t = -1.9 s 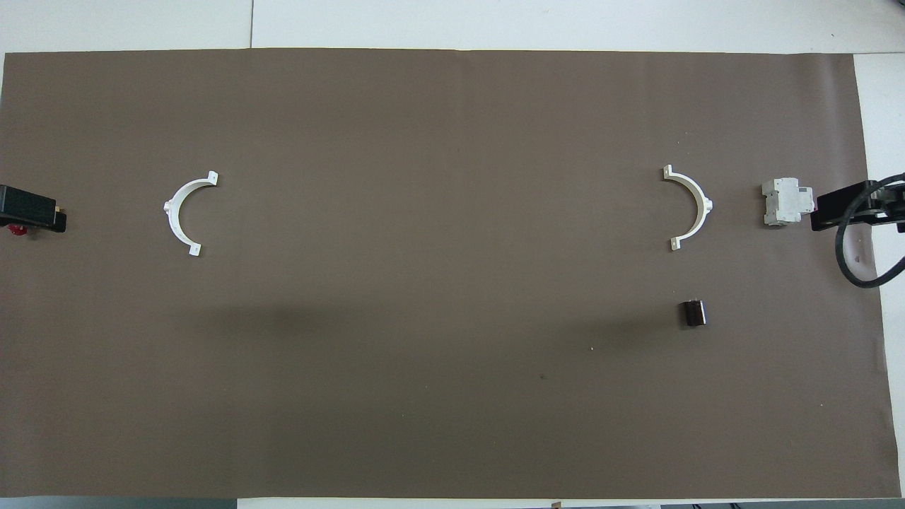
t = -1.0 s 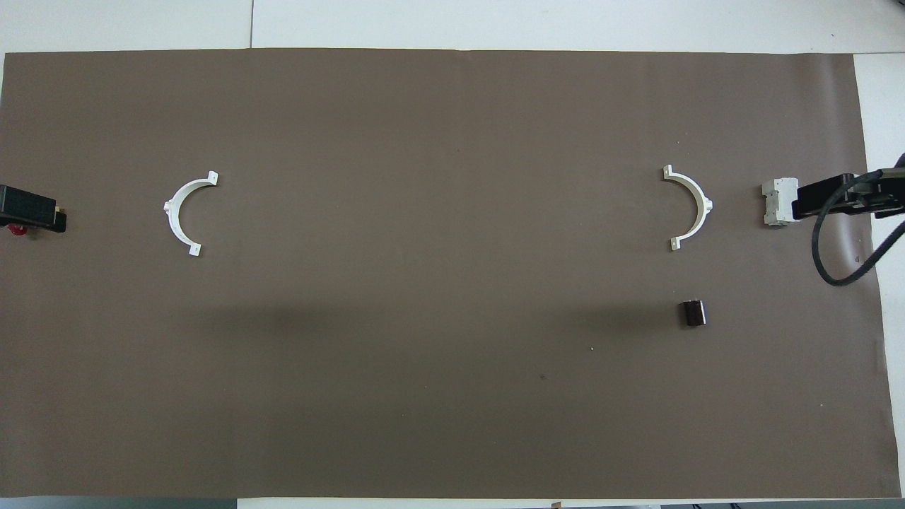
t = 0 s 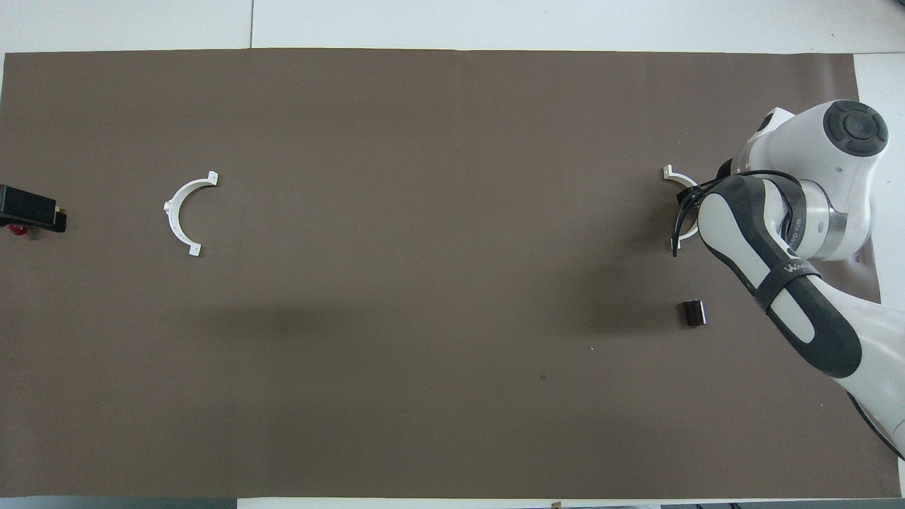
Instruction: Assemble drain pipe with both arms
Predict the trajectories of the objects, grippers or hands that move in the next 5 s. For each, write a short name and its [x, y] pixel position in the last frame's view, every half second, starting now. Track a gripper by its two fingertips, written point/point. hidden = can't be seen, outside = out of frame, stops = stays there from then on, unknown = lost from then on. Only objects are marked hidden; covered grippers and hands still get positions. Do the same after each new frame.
white half-ring pipe clamp: [689, 208] [689, 208] [681, 212] [548, 188] [472, 210] [464, 216] [461, 219] stops
robot's left gripper: [54, 222]/outside [54, 222]/outside [54, 222]/outside [54, 222]/outside [54, 222]/outside [56, 222]/outside [78, 209]/[4, 210] [143, 208]/[82, 206] [183, 205]/[132, 198] [183, 210]/[138, 201] [184, 208]/[146, 198]
robot's right gripper: [719, 193]/[685, 202] [722, 200]/[697, 207] [705, 201]/[695, 204] [591, 175]/[580, 177] [489, 210]/[478, 211] [489, 217]/[478, 218] [484, 217]/[471, 219] [578, 172]/[521, 172] [830, 202]/[750, 198] [861, 222]/[780, 217] [868, 235]/[786, 233]

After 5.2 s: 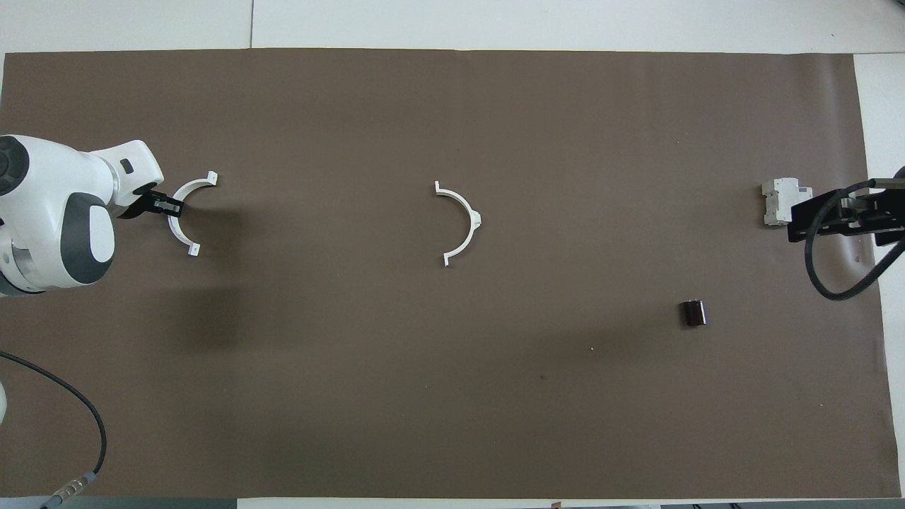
white half-ring pipe clamp: [190, 212] [195, 208] [264, 193] [357, 208] [397, 205] [410, 209] [413, 218] [414, 220] [418, 223] [424, 228] [425, 227]
robot's left gripper: [177, 206]/[157, 200] [177, 199]/[167, 196] [247, 187]/[235, 186] [343, 207]/[332, 207] [381, 206]/[370, 206] [397, 208]/[386, 209] [399, 217]/[389, 217] [401, 218]/[391, 218] [406, 223]/[395, 223] [412, 227]/[401, 227] [412, 226]/[402, 226]
robot's right gripper: [876, 236]/[794, 232] [888, 237]/[805, 231] [895, 225]/[813, 222] outside/[829, 223] stops

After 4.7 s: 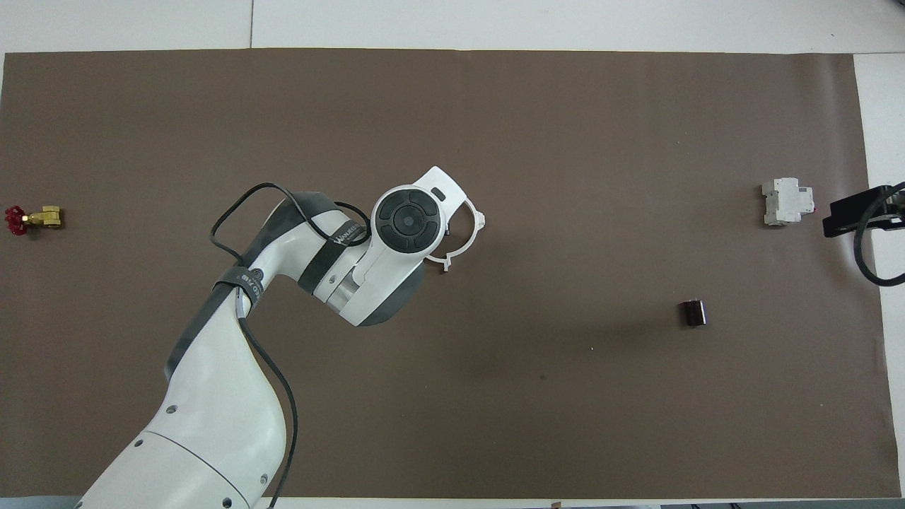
robot's left gripper: [412, 227]/[401, 227] [413, 225]/[403, 225] [416, 222]/[405, 223] [416, 222]/[405, 222] [425, 221]/[397, 222] [410, 197]/[359, 204] [282, 184]/[227, 206] [232, 187]/[175, 215] [155, 183]/[92, 200] [83, 193]/[10, 202] [52, 216]/outside

